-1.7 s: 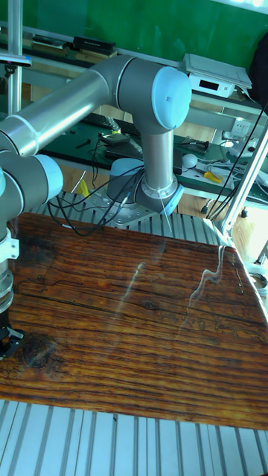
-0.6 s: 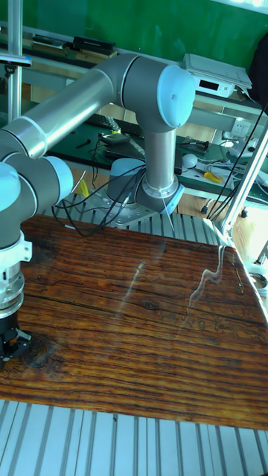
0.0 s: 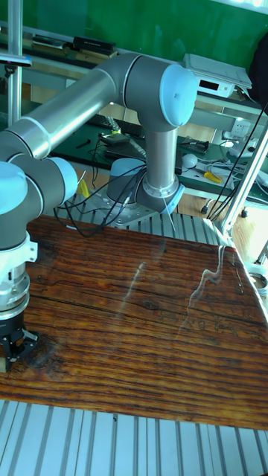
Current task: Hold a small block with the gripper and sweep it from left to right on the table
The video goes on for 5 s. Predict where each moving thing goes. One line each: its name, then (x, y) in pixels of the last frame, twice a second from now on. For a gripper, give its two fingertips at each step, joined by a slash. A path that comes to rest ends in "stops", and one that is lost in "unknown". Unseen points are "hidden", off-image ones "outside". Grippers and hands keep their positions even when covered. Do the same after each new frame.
small wooden block: (1, 365) (2, 364) (3, 364) (4, 364) (4, 365) (5, 365) (5, 365) (6, 365) (7, 365) (8, 365) (10, 365)
black two-finger gripper: (0, 367)/(8, 369) (0, 366)/(9, 368) (0, 366)/(10, 368) (0, 366)/(11, 368) (0, 367)/(11, 368) (0, 367)/(12, 369) (0, 367)/(13, 369) (0, 367)/(13, 369) (1, 367)/(14, 369) (2, 367)/(16, 368) (3, 366)/(17, 368)

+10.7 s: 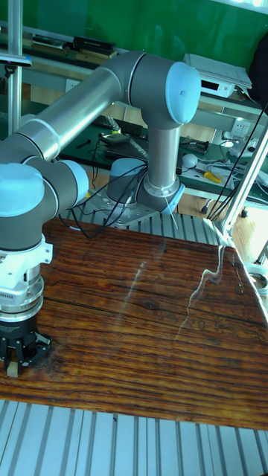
small wooden block: (13, 369) (13, 370) (13, 370) (13, 370) (14, 370) (15, 370) (15, 371) (16, 371) (16, 371) stops
black two-finger gripper: (6, 371)/(20, 373) (7, 371)/(20, 373) (7, 371)/(21, 373) (7, 371)/(21, 373) (8, 372)/(22, 374) (8, 372)/(22, 374) (9, 372)/(23, 374) (9, 372)/(23, 374) (10, 372)/(24, 374) (11, 372)/(25, 374) (12, 372)/(26, 374)

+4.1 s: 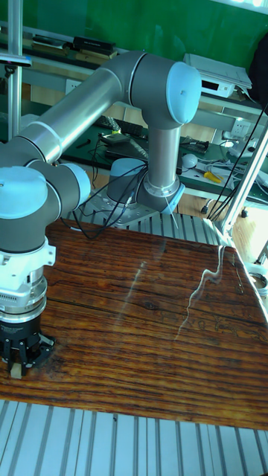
small wooden block: (16, 371) (17, 371) (18, 371) (21, 370) (21, 370) (21, 369) (21, 369) (21, 369) (22, 369) (24, 370) (25, 370)
black two-finger gripper: (10, 372)/(24, 374) (11, 372)/(25, 374) (12, 372)/(26, 374) (14, 371)/(28, 374) (15, 371)/(29, 373) (14, 371)/(29, 372) (14, 370)/(28, 372) (14, 370)/(28, 372) (15, 371)/(30, 372) (17, 371)/(32, 372) (18, 371)/(33, 372)

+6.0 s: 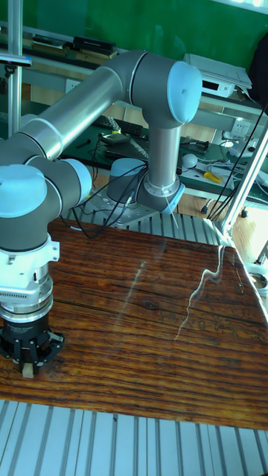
small wooden block: (28, 370) (30, 370) (31, 370) (34, 369) (35, 369) (32, 367) (30, 366) (27, 367) (24, 369) stops
black two-finger gripper: (21, 372)/(36, 373) (23, 372)/(38, 373) (25, 372)/(39, 373) (27, 371)/(41, 372) (28, 370)/(42, 371) (25, 369)/(40, 370) (23, 368)/(38, 369) (20, 369)/(35, 370) (17, 370)/(32, 372) stops

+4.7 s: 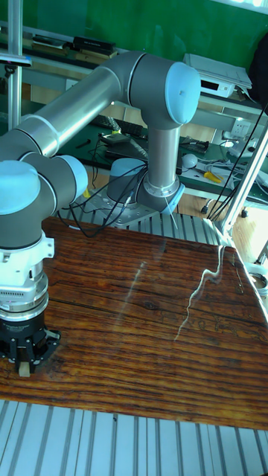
small wooden block: (24, 369) (23, 369) (22, 374) (20, 377) (18, 376) (16, 376) (17, 377) (19, 376) (21, 375) stops
black two-finger gripper: (18, 371)/(32, 372) (15, 371)/(31, 371) (14, 376)/(30, 376) (13, 378)/(28, 379) (10, 378)/(25, 379) (9, 378)/(24, 379) (10, 378)/(25, 379) (12, 378)/(27, 379) (13, 377)/(28, 378) stops

